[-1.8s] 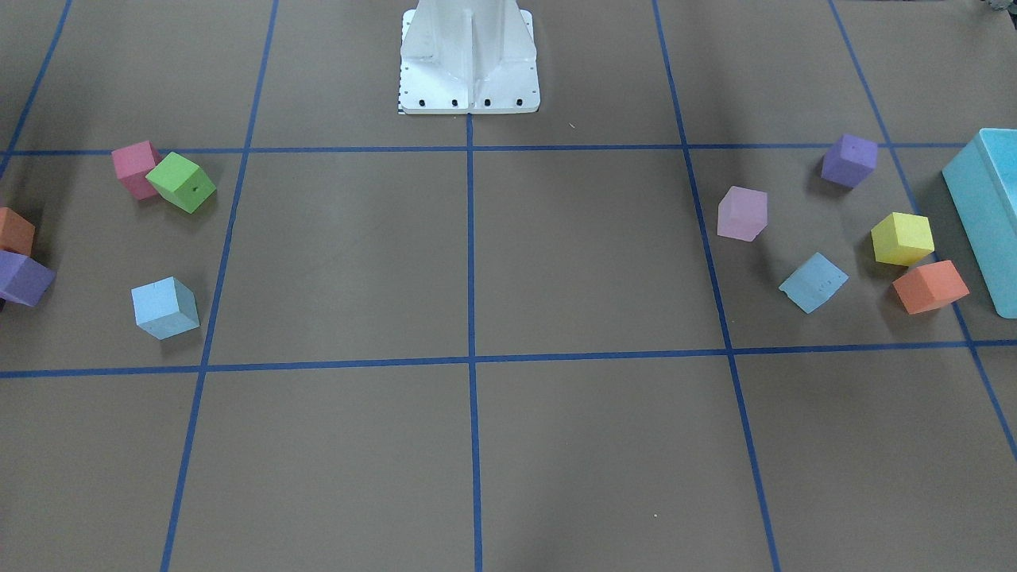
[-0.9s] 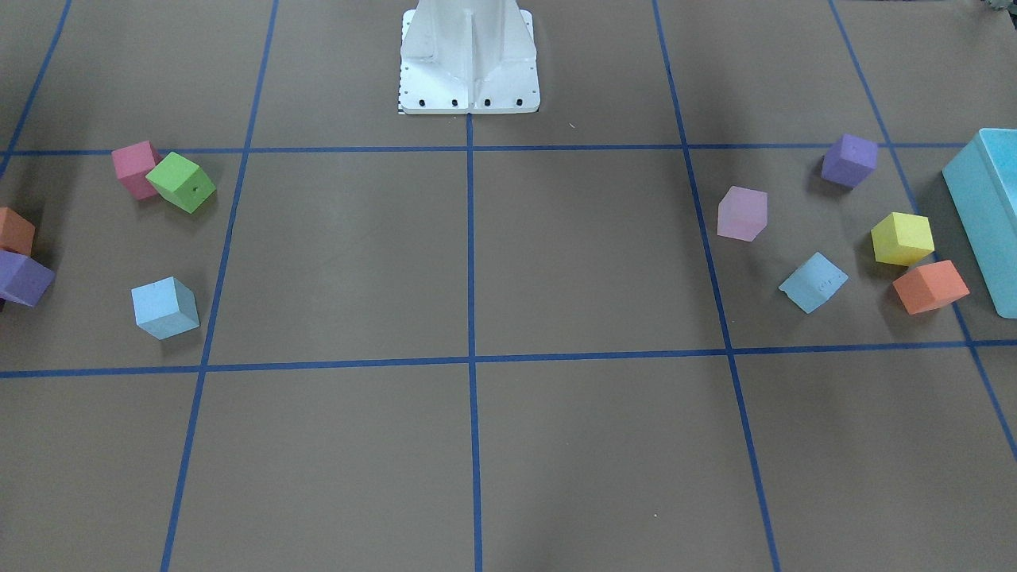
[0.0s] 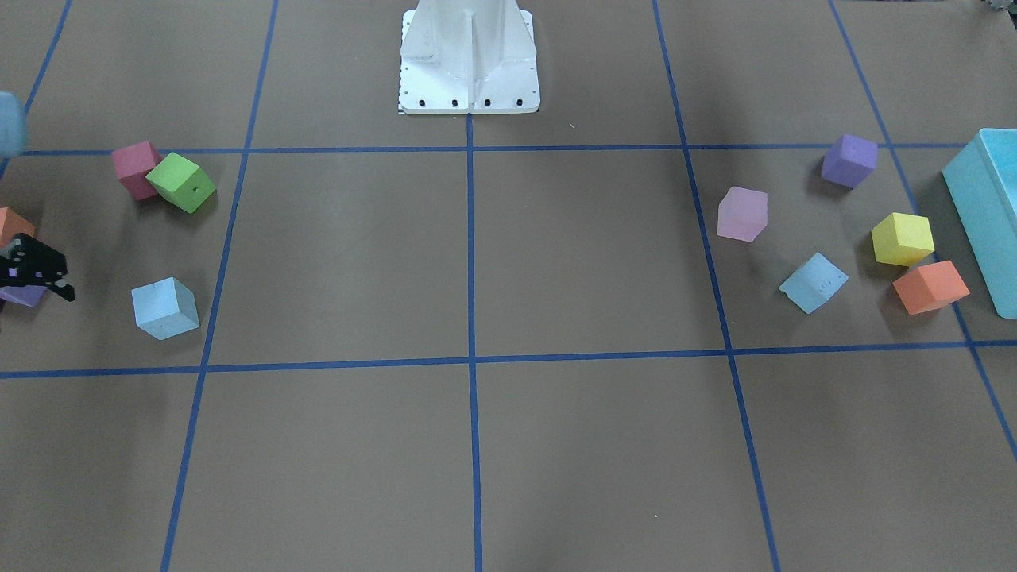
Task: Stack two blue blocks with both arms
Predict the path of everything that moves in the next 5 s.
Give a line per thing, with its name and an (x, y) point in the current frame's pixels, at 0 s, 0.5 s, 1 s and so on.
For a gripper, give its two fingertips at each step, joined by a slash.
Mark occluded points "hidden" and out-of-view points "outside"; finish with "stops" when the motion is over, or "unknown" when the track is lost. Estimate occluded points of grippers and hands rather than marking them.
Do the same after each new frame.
light blue block: (165, 307) (165, 307) (165, 307) (165, 307) (196, 304) (330, 290) (450, 270) (460, 264) (469, 258) stops
robot's right gripper: (75, 298)/(5, 328) (160, 300)/(96, 324) (187, 297)/(125, 318) (195, 299)/(139, 318) (209, 303)/(173, 317) (336, 297)/(299, 305) (467, 271)/(432, 272) (496, 252)/(463, 253) (492, 258)/(453, 260) (505, 253)/(446, 259) (393, 290)/(323, 304)

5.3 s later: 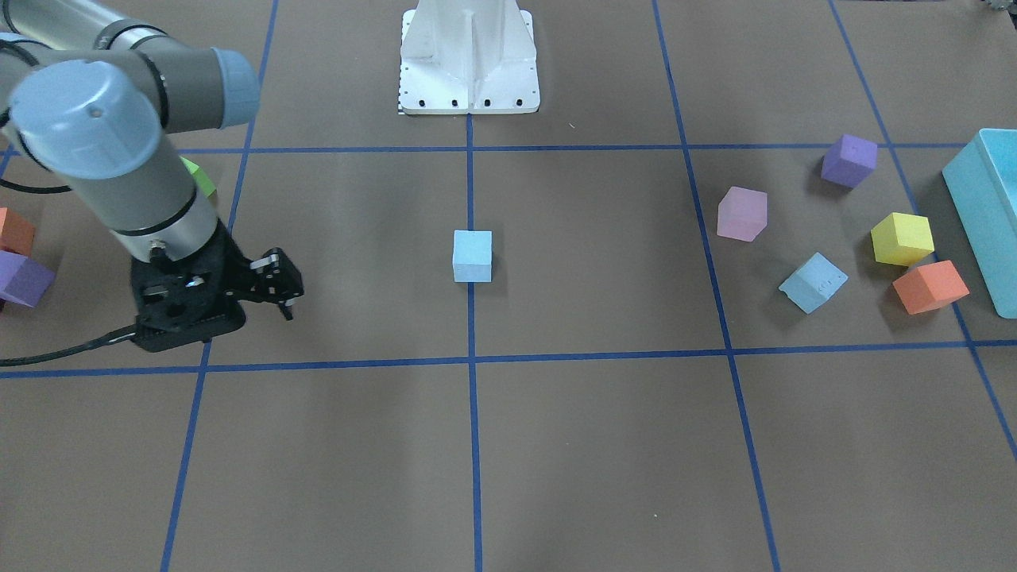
light blue block: (814, 281) (814, 281) (814, 281) (814, 281) (814, 281) (813, 281) (811, 279) (808, 277) (751, 267) (634, 248) (575, 248)
robot's left gripper: outside (968, 251)/(909, 253) (880, 258)/(823, 264) (876, 251)/(825, 265) (853, 251)/(810, 272) (832, 259)/(791, 280) (830, 270)/(792, 288) (812, 276)/(786, 287) (761, 275)/(734, 281) (642, 247)/(608, 249) (538, 245)/(503, 245)
robot's right gripper: (285, 316)/(209, 337) (60, 333)/outside outside outside outside outside stops

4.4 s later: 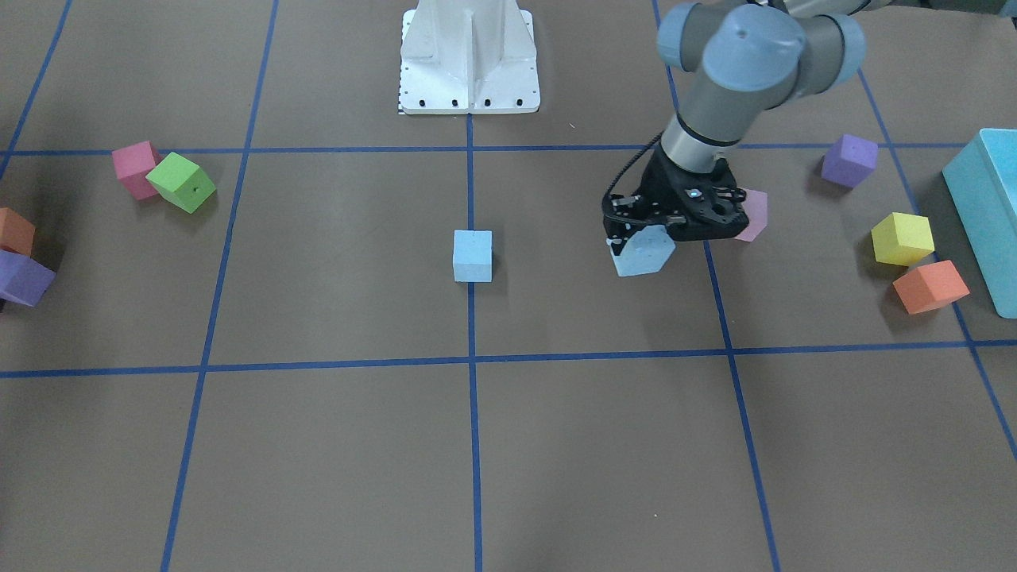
light blue block: (640, 248) (581, 248) (522, 248) (480, 246) (476, 238) (473, 232) stops
robot's left gripper: (657, 250)/(624, 252) (546, 243)/(511, 244) (501, 255)/(466, 254) (498, 252)/(464, 249) (493, 242)/(459, 239) (490, 239)/(457, 236) (490, 237)/(457, 235) (491, 236)/(453, 233) (496, 221)/(438, 216) (566, 198)/(504, 190) (742, 232)/(676, 214)

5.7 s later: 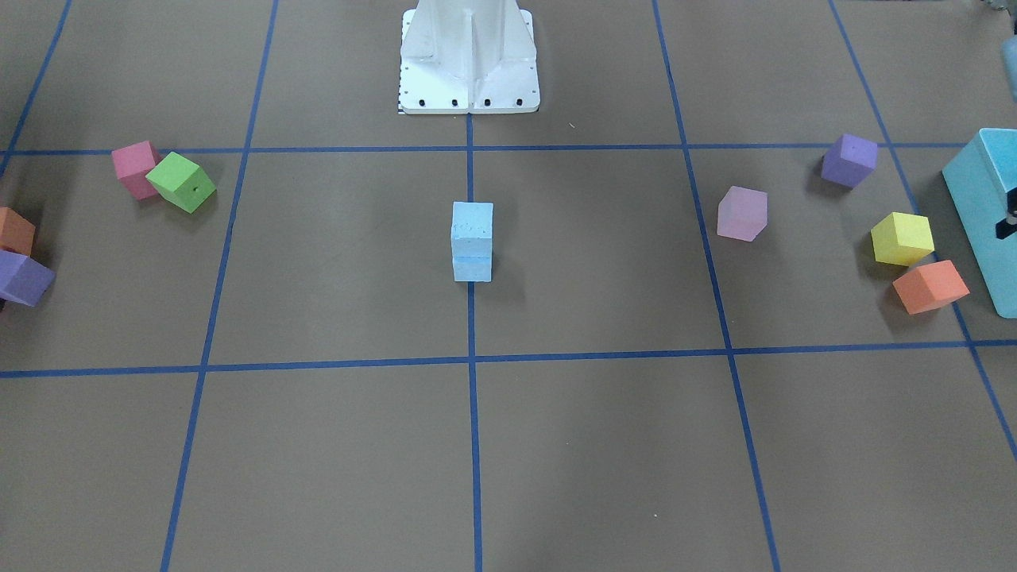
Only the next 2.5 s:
robot's left gripper: outside/(991, 227) outside outside stops

